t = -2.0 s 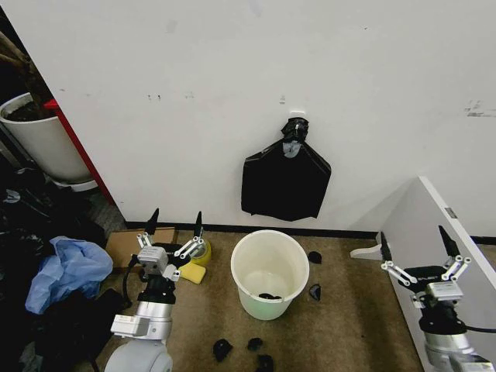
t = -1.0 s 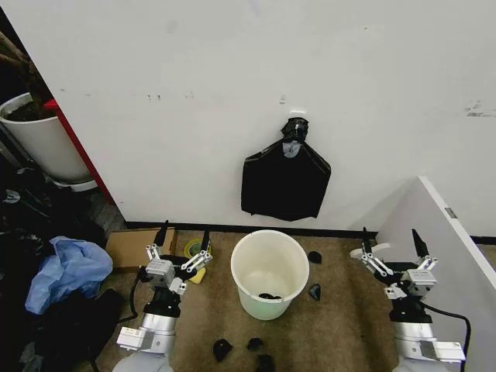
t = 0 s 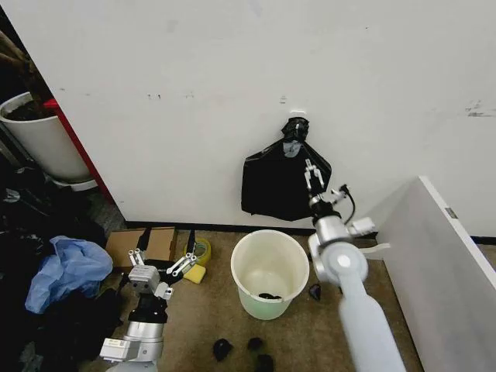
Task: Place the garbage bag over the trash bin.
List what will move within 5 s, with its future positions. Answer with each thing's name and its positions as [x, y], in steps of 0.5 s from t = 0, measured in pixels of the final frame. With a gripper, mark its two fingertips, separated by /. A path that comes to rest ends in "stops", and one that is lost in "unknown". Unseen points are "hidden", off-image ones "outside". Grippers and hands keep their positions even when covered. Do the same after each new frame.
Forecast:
black garbage bag: [285, 178] [285, 178] [285, 178] [285, 178] [286, 178] [282, 184] [285, 189] [287, 193] [291, 188] [287, 190] [288, 195]
robot's left gripper: [153, 228]/[192, 231] [145, 229]/[186, 231] [141, 229]/[182, 230] [144, 231]/[185, 233] [146, 228]/[187, 229] [143, 216]/[183, 216] [143, 210]/[184, 210] [145, 204]/[185, 205] [146, 206]/[186, 206] stops
robot's right gripper: [309, 175]/[306, 156] [289, 160]/[286, 140] [295, 150]/[293, 139] [297, 146]/[297, 146] [288, 176]/[288, 176] [283, 217]/[283, 217] [277, 243]/[277, 244] [273, 274]/[273, 274] [287, 260]/[284, 263] [310, 238]/[290, 250] [314, 271]/[286, 275]

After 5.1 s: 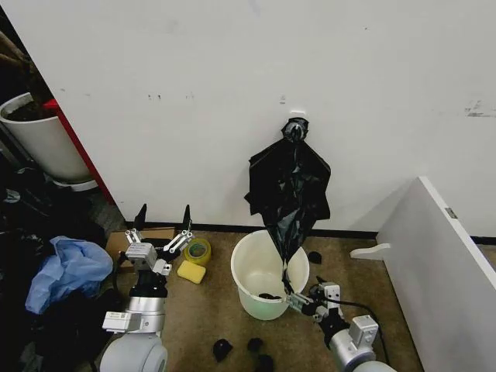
black garbage bag: [288, 196] [290, 191] [286, 190] [282, 190] [281, 190] [280, 189] [280, 186] [280, 184] [280, 184] [279, 184] [278, 191]
robot's left gripper: [147, 208]/[187, 209] [158, 205]/[196, 209] [217, 194]/[241, 219] [268, 195]/[277, 222] [281, 203]/[286, 224] [264, 204]/[267, 209] [256, 196]/[256, 196] [256, 198]/[256, 198] [252, 198]/[252, 198] [248, 199]/[248, 199] [230, 202]/[230, 202]
robot's right gripper: [314, 279]/[285, 281] [311, 241]/[283, 250] [304, 238]/[276, 251] [309, 236]/[280, 246] [313, 234]/[284, 243] [311, 234]/[282, 243] [311, 225]/[282, 236] [310, 199]/[283, 210] [303, 204]/[290, 210] [301, 206]/[301, 206] [300, 211]/[300, 211]

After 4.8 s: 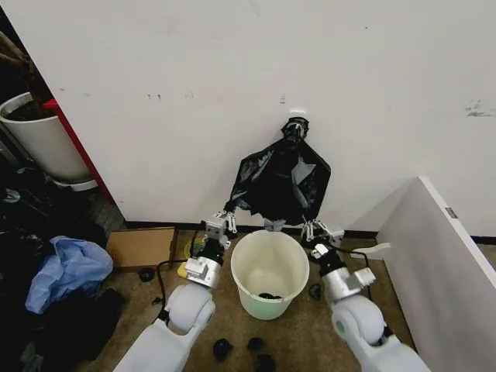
black garbage bag: [279, 184] [277, 201] [274, 218] [272, 236] [269, 238] [270, 225] [273, 233] [276, 240] [277, 242] [276, 243] [275, 249]
robot's left gripper: [235, 198]/[236, 198] [227, 214]/[227, 214] [217, 198]/[217, 198] [225, 207]/[225, 208] [229, 202]/[229, 202] [230, 196]/[230, 196] [238, 217]/[239, 217] [244, 224]/[245, 224] [260, 224]/[260, 224] [257, 226]/[257, 226] [255, 238]/[255, 238]
robot's right gripper: [300, 206]/[300, 206] [307, 216]/[307, 216] [330, 206]/[330, 207] [309, 229]/[308, 229] [304, 218]/[304, 218] [303, 210]/[303, 210] [300, 225]/[299, 225] [311, 230]/[310, 230] [309, 224]/[309, 224] [299, 234]/[299, 234] [307, 236]/[307, 236]

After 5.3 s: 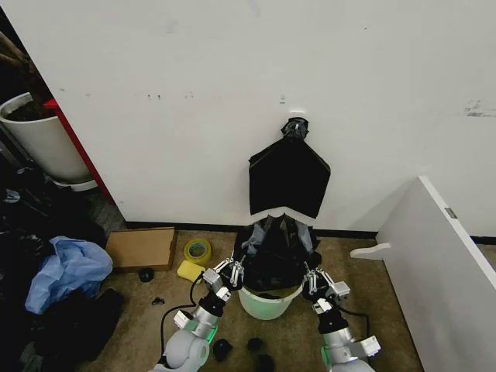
black garbage bag: [274, 253] [267, 250] [274, 255] [269, 267] [270, 267] [271, 267] [272, 271] [271, 273] [269, 273] [268, 280] [267, 284]
robot's left gripper: [247, 245]/[248, 246] [237, 241]/[237, 241] [240, 258]/[240, 258] [222, 271]/[222, 271] [226, 289]/[226, 289] [227, 281]/[227, 281] [229, 290]/[229, 290] [222, 287]/[222, 287] [217, 287]/[217, 287] [214, 290]/[214, 290] [213, 288]/[213, 288]
robot's right gripper: [303, 251]/[303, 251] [293, 250]/[292, 250] [307, 269]/[307, 269] [304, 290]/[304, 290] [305, 296]/[304, 296] [309, 276]/[309, 276] [313, 296]/[313, 296] [316, 293]/[316, 293] [315, 299]/[315, 299] [314, 300]/[314, 300] [319, 300]/[319, 300]

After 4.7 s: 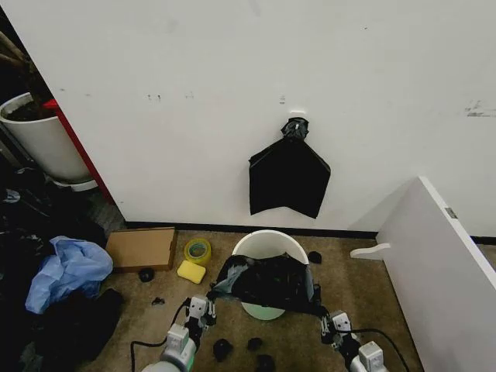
black garbage bag: [267, 284] [266, 284] [268, 283] [269, 285] [269, 285] [269, 284] [267, 280] [265, 275] [263, 274] [263, 289] [264, 294]
pale green trash bin: [269, 274] [270, 272] [270, 272] [270, 272] [270, 272] [271, 271] [275, 268] [279, 264] [283, 265] [287, 281] [287, 285]
robot's left gripper: [213, 291]/[213, 291] [211, 288]/[211, 288] [205, 304]/[221, 310] [200, 285]/[230, 294] [204, 235]/[233, 243] [195, 234]/[224, 238] [187, 237]/[217, 239] [181, 240]/[211, 240] [187, 240]/[218, 241] [187, 244]/[219, 243] [186, 245]/[218, 244]
robot's right gripper: [316, 306]/[316, 306] [318, 301]/[317, 302] [315, 308]/[303, 320] [342, 284]/[315, 299] [323, 229]/[298, 235] [285, 226]/[268, 237] [287, 235]/[279, 241] [292, 247]/[292, 247] [320, 264]/[320, 264] [320, 285]/[319, 285] [324, 259]/[307, 253]

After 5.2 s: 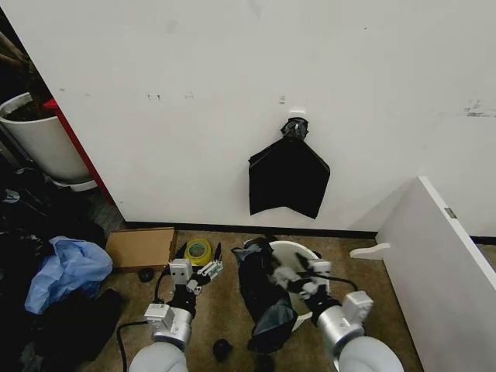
black garbage bag: [264, 295] [264, 295] [265, 292] [269, 284] [270, 283] [272, 280] [272, 277] [263, 257] [251, 244] [239, 228] [239, 216]
pale green trash bin: [287, 286] [288, 286] [288, 286] [286, 287] [286, 287] [286, 285] [282, 290] [267, 274] [253, 255] [238, 232] [236, 221]
robot's left gripper: [187, 245]/[218, 244] [187, 253]/[218, 253] [196, 261]/[225, 263] [235, 281]/[261, 282] [245, 283]/[270, 282] [252, 283]/[262, 283] [245, 280]/[245, 280] [230, 257]/[230, 257] [213, 235]/[213, 235] [199, 213]/[199, 213] [205, 214]/[205, 214]
robot's right gripper: [311, 255]/[288, 251] [285, 269]/[269, 273] [285, 267]/[283, 267] [292, 260]/[292, 260] [295, 260]/[295, 260] [297, 259]/[297, 259] [304, 246]/[304, 246] [309, 250]/[309, 250] [295, 251]/[295, 251] [285, 263]/[285, 263] [304, 244]/[292, 254]

